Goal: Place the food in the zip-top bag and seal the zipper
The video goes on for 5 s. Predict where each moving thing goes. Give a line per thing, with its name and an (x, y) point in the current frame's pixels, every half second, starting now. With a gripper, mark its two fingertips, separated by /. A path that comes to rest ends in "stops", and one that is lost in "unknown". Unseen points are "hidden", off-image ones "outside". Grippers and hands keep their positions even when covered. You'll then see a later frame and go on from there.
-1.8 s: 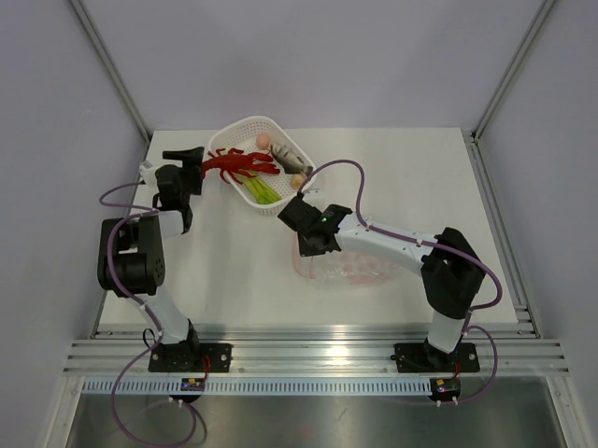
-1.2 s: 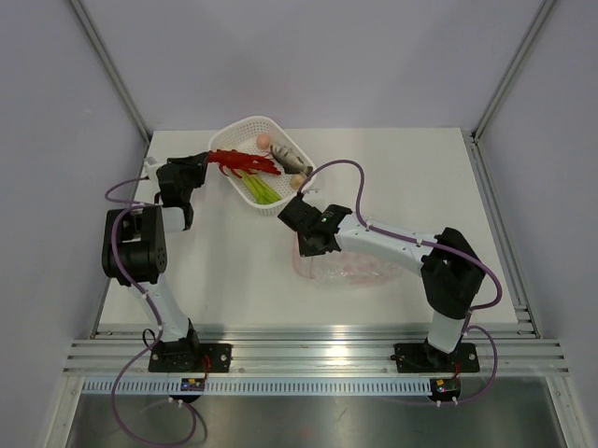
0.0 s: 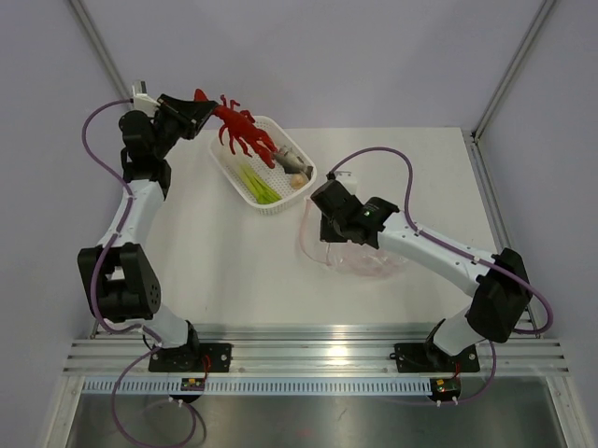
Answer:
red toy lobster: (239, 128) (254, 154) (268, 170) (279, 182) (289, 191) (297, 196) (302, 197) (306, 199) (309, 203) (312, 206) (311, 207)
robot's left gripper: (212, 105)/(213, 102) (224, 131)/(225, 129) (243, 152)/(243, 150) (247, 155)/(247, 153) (266, 165)/(266, 163) (273, 170)/(273, 168) (279, 170)/(279, 168) (286, 175)/(286, 173) (291, 179)/(291, 177) stops
robot's right gripper: (327, 234)/(327, 234) (334, 223)/(334, 223) (329, 220)/(329, 220) (328, 221)/(328, 221) (326, 222)/(326, 222) (322, 216)/(322, 216) (322, 218)/(322, 218) (318, 216)/(318, 216) (313, 209)/(313, 209) (313, 212)/(313, 212) (312, 216)/(312, 216)

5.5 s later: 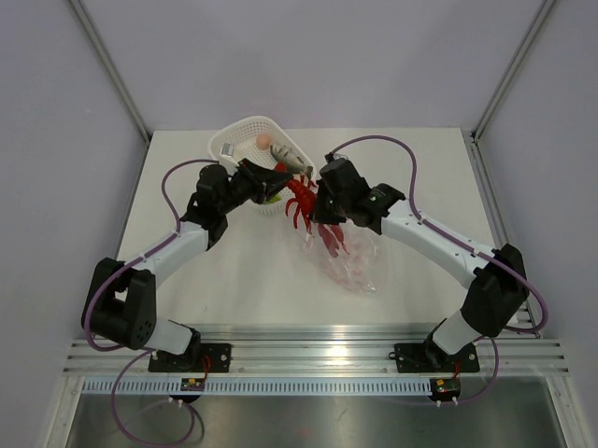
red toy lobster: (310, 207) (308, 210) (308, 213) (311, 217) (312, 217) (310, 219) (307, 225) (305, 228) (306, 229) (308, 229) (311, 227)
robot's left gripper: (291, 178)/(291, 175) (289, 185)/(290, 183) (290, 187)/(291, 185) (295, 191)/(297, 189) (297, 192)/(299, 191) (292, 199)/(294, 197) (293, 199)/(295, 198) (286, 204)/(287, 202) (284, 206)/(285, 205) (288, 206)/(289, 205) (293, 200)/(294, 199)
robot's right gripper: (311, 217)/(311, 217) (308, 220)/(308, 220) (304, 220)/(304, 220) (305, 213)/(305, 213) (306, 214)/(306, 214) (323, 208)/(323, 208) (326, 205)/(326, 205) (324, 209)/(324, 209) (324, 211)/(324, 211) (323, 211)/(323, 211) (318, 209)/(318, 209)

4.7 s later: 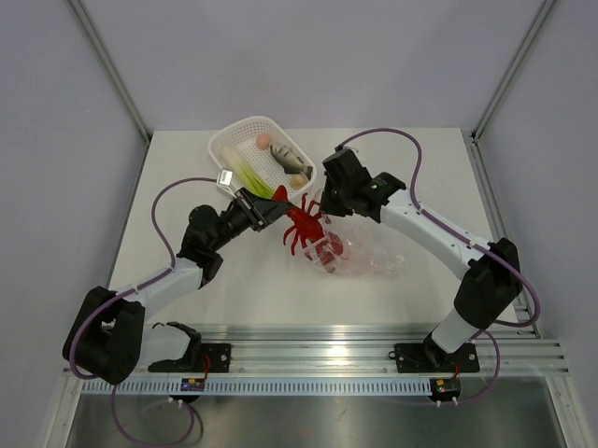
clear zip-top bag: (351, 244) (349, 241) (349, 241) (347, 240) (347, 240) (346, 241) (344, 243) (340, 240) (337, 236) stops
robot's left gripper: (291, 204)/(292, 203) (295, 201)/(296, 200) (294, 204)/(295, 203) (293, 204)/(294, 203) (295, 205)/(295, 204) (295, 206)/(296, 206) (299, 207)/(300, 207) (305, 202)/(306, 201) (307, 199)/(308, 199) (300, 193)/(301, 191) (298, 195)/(300, 194)
robot's right gripper: (322, 209)/(322, 209) (317, 210)/(317, 210) (318, 210)/(318, 210) (317, 209)/(317, 209) (319, 209)/(319, 209) (320, 208)/(320, 208) (321, 211)/(321, 211) (319, 207)/(319, 207) (317, 200)/(318, 200) (310, 209)/(337, 212) (326, 217)/(347, 223)

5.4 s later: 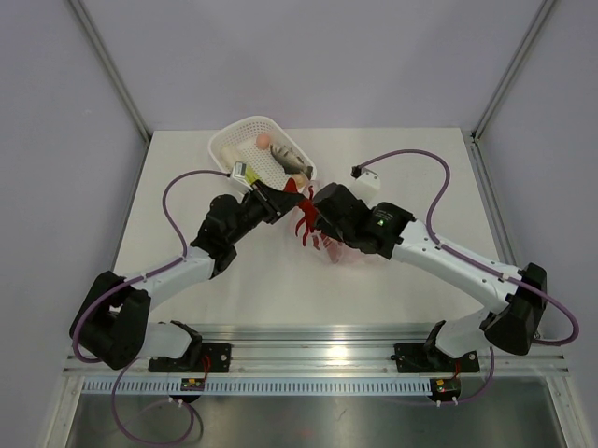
red toy lobster: (314, 219) (313, 218) (311, 215) (310, 215) (310, 215) (313, 218) (319, 225) (323, 231) (324, 239) stops
robot's left gripper: (301, 196)/(302, 195) (299, 194)/(301, 193) (297, 193)/(299, 192) (293, 192)/(295, 190) (293, 187)/(295, 185) (291, 189)/(293, 187) (303, 198)/(305, 196) (302, 213)/(317, 206) (291, 205)/(296, 205) (279, 228)/(287, 228) (268, 236)/(287, 241)
robot's right gripper: (317, 218)/(331, 224) (319, 223)/(332, 231) (328, 230)/(328, 230) (323, 231)/(323, 231) (321, 228)/(321, 228) (318, 232)/(318, 232) (318, 228)/(318, 228) (335, 226)/(335, 226) (340, 226)/(340, 226) (344, 227)/(344, 227) (345, 227)/(345, 227)

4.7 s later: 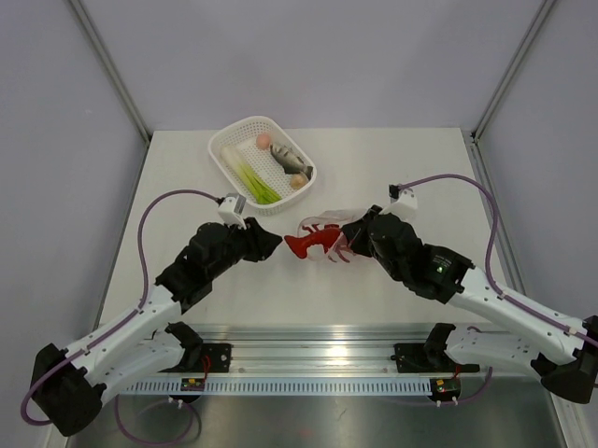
red toy lobster: (325, 241) (328, 241) (330, 241) (345, 238) (362, 236) (361, 238) (357, 237) (351, 236) (345, 236) (340, 232) (329, 229)
clear zip-top bag: (341, 235) (343, 236) (344, 235) (360, 232) (377, 230) (377, 233) (371, 232) (358, 227) (350, 222) (346, 220) (332, 218)
robot's left gripper: (273, 236)/(281, 237) (276, 232)/(295, 238) (297, 238)/(305, 240) (320, 221)/(320, 221) (311, 223)/(330, 230) (316, 231)/(334, 236) (334, 232)/(334, 232) (334, 209)/(334, 209) (322, 230)/(322, 230) (323, 227)/(323, 227) (326, 200)/(326, 200)
robot's right gripper: (345, 227)/(345, 227) (343, 228)/(343, 228) (343, 229)/(343, 229) (371, 221)/(371, 221) (376, 223)/(376, 223) (373, 223)/(373, 223) (370, 225)/(370, 225) (381, 219)/(381, 219) (381, 220)/(381, 220) (377, 204)/(387, 207) (359, 207)/(374, 205)

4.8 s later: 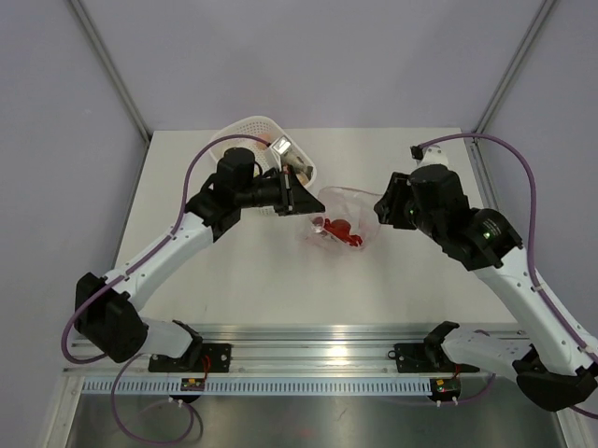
red toy lobster: (338, 231) (319, 227) (318, 230) (325, 229) (327, 230) (328, 218) (332, 198) (348, 216) (363, 224) (368, 225) (368, 226)
clear zip-top bag: (343, 219) (320, 217) (320, 217) (324, 217) (324, 217) (331, 205) (342, 187) (356, 207) (369, 213) (372, 211) (373, 215)
robot's left gripper: (325, 208)/(325, 208) (324, 191)/(324, 191) (326, 189)/(326, 189) (327, 187)/(327, 187) (327, 188)/(327, 188) (328, 188)/(328, 188) (330, 169)/(330, 169) (321, 220)/(337, 219) (288, 180)/(314, 183) (240, 162)/(263, 158) (231, 169)/(252, 166)
robot's right gripper: (376, 206)/(390, 207) (344, 215)/(361, 211) (363, 204)/(386, 204) (366, 210)/(387, 215) (361, 217)/(380, 225) (376, 226)/(376, 226) (388, 181)/(388, 181) (393, 217)/(393, 217) (400, 199)/(400, 199) stops

